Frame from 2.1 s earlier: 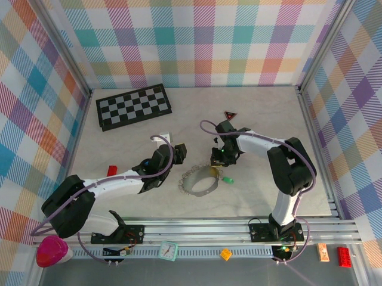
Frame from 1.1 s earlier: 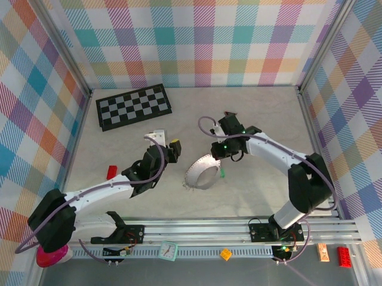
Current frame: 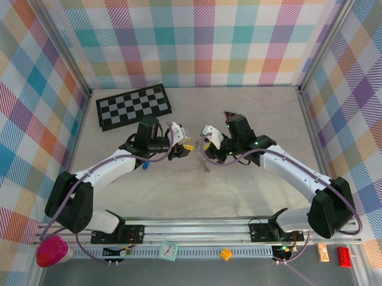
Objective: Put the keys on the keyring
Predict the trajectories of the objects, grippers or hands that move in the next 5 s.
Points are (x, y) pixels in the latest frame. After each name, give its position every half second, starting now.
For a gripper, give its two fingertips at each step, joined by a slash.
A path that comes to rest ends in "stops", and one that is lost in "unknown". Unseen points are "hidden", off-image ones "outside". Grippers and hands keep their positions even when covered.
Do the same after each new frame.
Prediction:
large metal keyring holder: (204, 155) (195, 163) (193, 169) (194, 168) (195, 164) (195, 163) (196, 166) (196, 173) stops
robot's left gripper: (190, 140)/(193, 147) (193, 150)/(193, 157) (192, 156)/(192, 159) (192, 160)/(192, 160) (194, 161)/(194, 161) (195, 158)/(195, 158) (196, 158)/(196, 158) (196, 160)/(196, 162) stops
robot's right gripper: (203, 152)/(203, 151) (198, 156)/(198, 156) (196, 158)/(196, 158) (194, 159)/(194, 159) (202, 164)/(204, 159) (198, 160)/(199, 157) (198, 159)/(198, 159) (198, 162)/(198, 162) stops

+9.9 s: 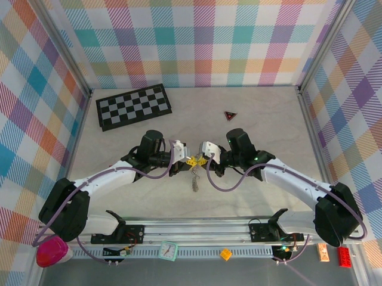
large metal keyring holder: (196, 172) (193, 166) (177, 156) (142, 151) (111, 151) (99, 153) (102, 154) (113, 155) (129, 156) (123, 155) (118, 154)
key with blue tag: hidden hidden (146, 165) (146, 165) (146, 165) hidden hidden (152, 169) (152, 169) (152, 169) hidden
robot's left gripper: (197, 164)/(197, 164) (194, 162)/(194, 162) (181, 145)/(181, 145) (140, 137)/(140, 137) (97, 139)/(97, 139) (89, 143)/(89, 143) (87, 146)/(87, 146) (94, 145)/(94, 145) (120, 143)/(120, 143) (113, 142)/(113, 142) (103, 142)/(103, 142)
robot's right gripper: (198, 164)/(198, 164) (206, 156)/(210, 147) (212, 143)/(219, 140) (183, 148)/(188, 145) (150, 159)/(157, 156) (137, 168)/(145, 163) (144, 167)/(147, 165) (156, 170)/(156, 170) (187, 174)/(187, 174) (167, 172)/(173, 169) (149, 174)/(156, 170)

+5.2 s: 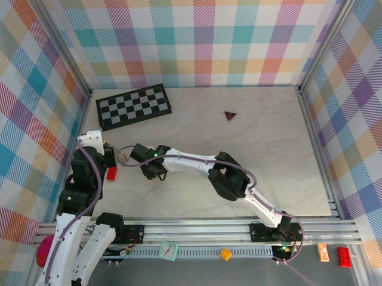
large metal keyring holder: (118, 154) (118, 154) (118, 154) (126, 157) (149, 163) (163, 172) (177, 182) (181, 187) stops
robot's left gripper: (102, 143)/(102, 143) (102, 143)/(102, 143) (102, 143)/(102, 143) (114, 142)/(114, 142) (147, 148)/(147, 148) (171, 159)/(171, 159) (182, 164)/(182, 164) (188, 168)/(188, 168) stops
robot's right gripper: (150, 173)/(156, 170) (154, 173)/(157, 171) (155, 172)/(155, 172) (176, 171)/(176, 171) (200, 174)/(200, 174) (207, 180)/(207, 180) (211, 177)/(211, 177) (213, 179)/(213, 179) (212, 179)/(214, 179) stops

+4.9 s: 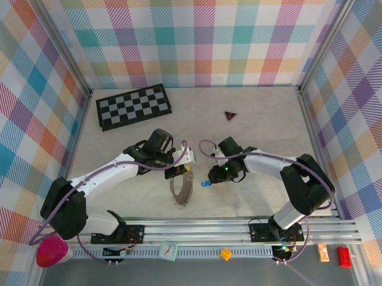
key with blue tag: (207, 184) (207, 184) (207, 183) (207, 183) (207, 182) (207, 182) (207, 182) (209, 178) (206, 176) (203, 174) (199, 176)
robot's right gripper: (211, 180)/(217, 179) (212, 181)/(215, 180) (212, 182)/(214, 182) (212, 183)/(214, 182) (212, 182)/(213, 182) (212, 182)/(213, 182) (212, 182)/(213, 182) (212, 178)/(212, 178) (204, 169)/(204, 169) (203, 171)/(203, 171) (200, 168)/(200, 168)

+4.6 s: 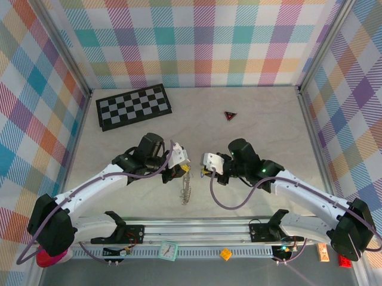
key with blue tag: (202, 173) (199, 177) (195, 180) (195, 181) (195, 182) (194, 182) (194, 182) (194, 182) hidden hidden hidden
robot's right gripper: (203, 170)/(203, 170) (197, 168)/(197, 168) (195, 166)/(195, 166) (195, 167)/(195, 167) (196, 168)/(196, 168) (195, 169)/(195, 169) (195, 168)/(195, 168) (195, 169)/(195, 169) (195, 171)/(195, 171) (195, 174)/(195, 171) (206, 174)/(207, 166)

